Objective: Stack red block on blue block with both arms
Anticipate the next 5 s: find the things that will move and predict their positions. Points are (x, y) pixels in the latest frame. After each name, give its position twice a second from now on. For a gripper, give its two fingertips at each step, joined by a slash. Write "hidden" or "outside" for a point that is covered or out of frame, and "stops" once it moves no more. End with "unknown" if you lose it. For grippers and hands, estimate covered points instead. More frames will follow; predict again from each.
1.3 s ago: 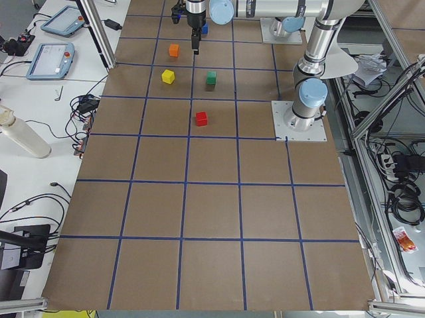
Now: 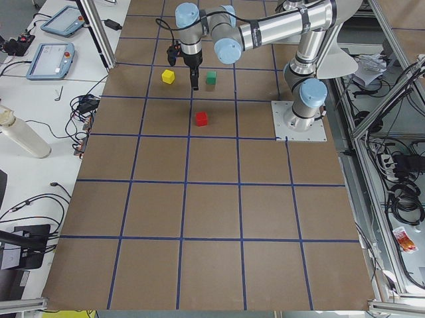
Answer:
red block: (201, 119) (201, 119) (201, 120) (200, 120) (199, 92) (197, 63) (201, 59) (206, 58) (207, 59) stops
left gripper: (195, 90)/(195, 81) (198, 102)/(197, 94) (201, 113)/(200, 107) (203, 123)/(202, 118) (201, 95)/(200, 89) (198, 66)/(198, 61) (202, 61)/(202, 56) (204, 60)/(204, 54) (199, 59)/(199, 52) (195, 58)/(195, 51) (192, 61)/(192, 54)

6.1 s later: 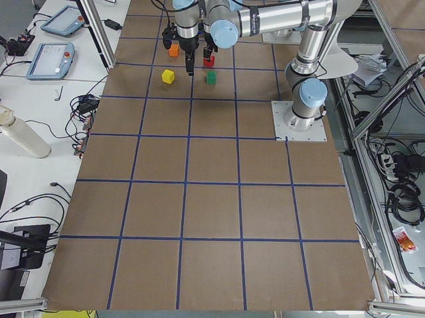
red block: (209, 60) (209, 60) (209, 60) (207, 53) (204, 34) hidden (203, 16) (203, 18) stops
right gripper: (207, 60)/(212, 55) (207, 61)/(212, 56) (208, 62)/(212, 57) (206, 54)/(209, 51) (203, 36)/(206, 32) (201, 19)/(205, 15) (202, 15)/(205, 12) (202, 19)/(205, 15) stops

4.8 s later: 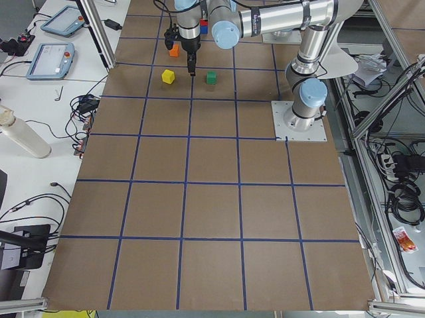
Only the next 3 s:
left gripper: (193, 76)/(193, 68) (192, 76)/(192, 68) (192, 76)/(192, 68) (192, 74)/(192, 66) (192, 70)/(192, 63) (193, 62)/(193, 55) (193, 55)/(193, 47)

